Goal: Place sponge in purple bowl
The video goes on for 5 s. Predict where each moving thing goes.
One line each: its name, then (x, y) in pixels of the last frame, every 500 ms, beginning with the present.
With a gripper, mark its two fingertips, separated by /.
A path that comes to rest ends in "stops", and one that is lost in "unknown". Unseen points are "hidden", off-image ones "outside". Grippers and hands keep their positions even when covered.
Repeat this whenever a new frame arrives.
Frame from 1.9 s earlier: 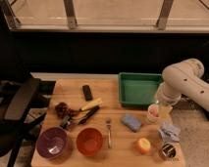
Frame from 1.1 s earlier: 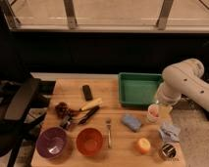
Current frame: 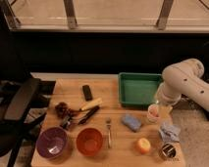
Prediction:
robot's right gripper: (160, 117)/(155, 98) (158, 112)/(152, 92) (139, 110)/(129, 91) (139, 110)/(130, 91) (136, 120)/(130, 101) (135, 123)/(133, 104) (134, 126)/(133, 109) (134, 129)/(134, 112) (133, 132)/(133, 115) (133, 132)/(131, 119) (129, 125)/(129, 122)

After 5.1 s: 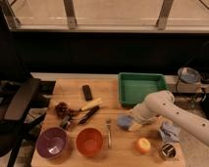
blue sponge: (127, 122) (111, 114) (99, 112) (96, 112) (84, 114) (66, 121) (56, 131) (52, 134) (50, 135) (48, 136) (48, 137)
robot's right gripper: (128, 123)/(128, 122) (116, 115)/(115, 113) (102, 114)/(102, 112) (102, 114)/(101, 113) (88, 114)/(87, 113) (67, 120)/(66, 119) (63, 135)/(56, 127) (62, 138)/(53, 127) (60, 139)/(49, 129) (58, 141)/(47, 131) (61, 144)/(44, 129)

